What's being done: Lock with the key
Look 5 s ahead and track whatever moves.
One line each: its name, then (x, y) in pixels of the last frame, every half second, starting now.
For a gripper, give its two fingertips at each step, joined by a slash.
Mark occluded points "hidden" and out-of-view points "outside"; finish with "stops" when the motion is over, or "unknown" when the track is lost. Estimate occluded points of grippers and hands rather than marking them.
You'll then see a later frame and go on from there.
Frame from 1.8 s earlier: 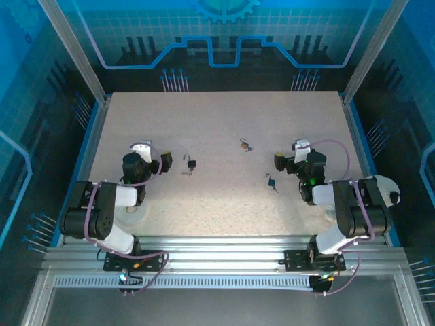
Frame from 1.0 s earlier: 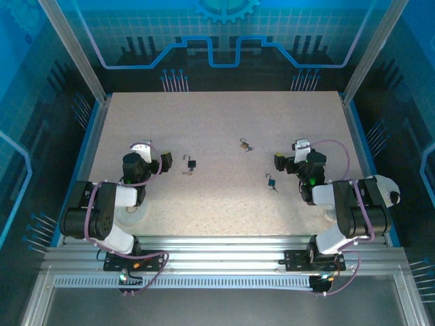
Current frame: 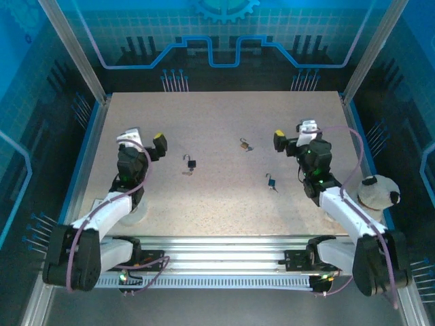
robot's left gripper: (135, 139)/(159, 134) (139, 156)/(155, 141) (140, 176)/(157, 160) (133, 178)/(150, 161) stops
robot's right gripper: (280, 131)/(306, 128) (271, 134)/(293, 136) (224, 161)/(248, 157) (191, 168)/(213, 164) (185, 166)/(203, 162) (188, 170)/(205, 166) (187, 169)/(203, 165) (188, 171)/(202, 167) (187, 167)/(199, 164) stops

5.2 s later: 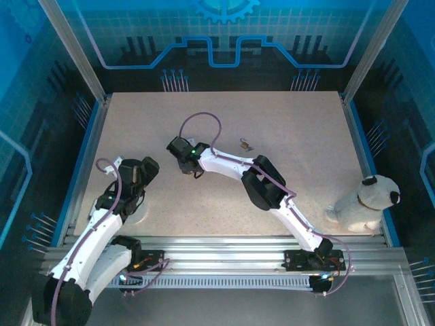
robot's left gripper: (133, 181)/(150, 163) (134, 181)/(150, 164) (135, 181)/(151, 163) (143, 180)/(159, 163) (164, 180)/(180, 165) (178, 183)/(193, 170) (186, 178)/(196, 167) (192, 175)/(198, 168) (194, 173)/(198, 169) stops
robot's right gripper: (189, 165)/(197, 163) (195, 165)/(200, 163) (205, 173)/(211, 171) (208, 179)/(213, 177) (207, 180)/(212, 178) (207, 179)/(213, 177) (207, 182)/(212, 179) stops

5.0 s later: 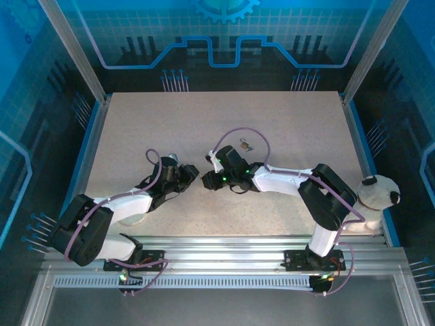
robot's right gripper: (204, 181)/(209, 179) (205, 182)/(209, 180) (204, 182)/(208, 181) (202, 183)/(208, 180) (201, 184)/(210, 180) (197, 188)/(205, 183) (197, 190)/(204, 186) (199, 189)/(201, 187) (200, 187)/(201, 187) (205, 188)/(206, 187) (207, 188)/(208, 188)

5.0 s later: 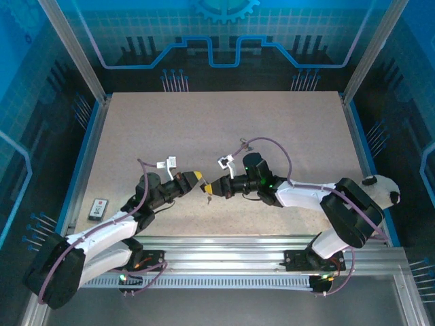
black padlock: (204, 186) (203, 186) (204, 185) (204, 184) (205, 184) (205, 183) (205, 182) (205, 180) (205, 179) stops
silver keys on a ring: (209, 198) (210, 195) (211, 195) (212, 195) (213, 194) (213, 192) (213, 189) (213, 189) (214, 188) (215, 184) (215, 182)
robot's right gripper: (207, 188)/(208, 188) (208, 187)/(208, 187) (207, 187)/(207, 187) (209, 187)/(209, 187) (210, 185)/(210, 185) (210, 184)/(210, 184) (209, 181)/(209, 181) (208, 179)/(208, 179) (209, 179)/(209, 179) stops

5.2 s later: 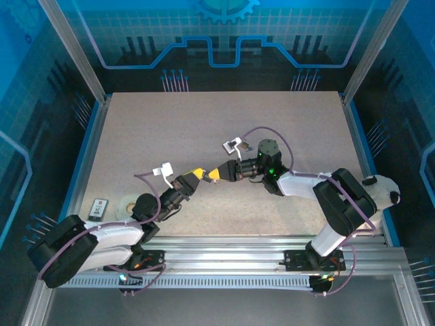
black padlock: (207, 177) (209, 178) (211, 179) (213, 179) (215, 177) stops
silver keys on a ring: (215, 181) (218, 181) (220, 182) (222, 183) stops
robot's left gripper: (202, 170)/(202, 170) (207, 180)/(207, 180) (203, 172)/(203, 172) (207, 173)/(207, 173) stops
robot's right gripper: (211, 174)/(211, 174) (219, 153)/(222, 154) (230, 159)/(241, 156) (233, 166)/(244, 165) (234, 167)/(238, 169) (229, 170)/(232, 171) (225, 174)/(228, 175) (224, 177)/(227, 178) stops

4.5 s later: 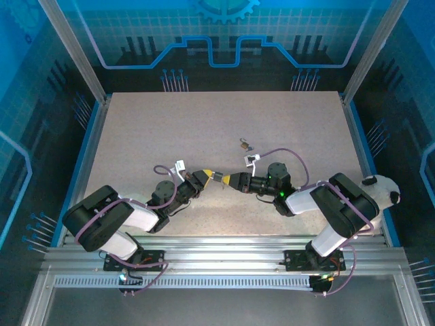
black padlock: (216, 177) (216, 176) (215, 176) (215, 177) (214, 177) (211, 176) (208, 178) (202, 181) (195, 185) (193, 187) (195, 183)
silver keys on a ring: (224, 182) (225, 182) (225, 182) (225, 183) (227, 183) (231, 180) (237, 177) (239, 177) (235, 178) (228, 180) (225, 181)
robot's left gripper: (211, 172)/(211, 172) (210, 171)/(210, 171) (210, 172)/(210, 171) (210, 172)/(210, 172) (209, 172)/(209, 172) (205, 171)/(205, 171) (202, 173)/(202, 173) (199, 173)/(199, 173) (191, 180)/(191, 180) (191, 179)/(191, 179) (194, 174)/(194, 174)
robot's right gripper: (224, 179)/(225, 179) (225, 179)/(225, 179) (226, 180)/(226, 180) (227, 181)/(227, 181) (229, 180)/(229, 180) (235, 179)/(235, 179) (242, 172)/(242, 172) (243, 177)/(243, 177) (237, 176)/(237, 176) (231, 180)/(231, 180) (226, 181)/(226, 181)

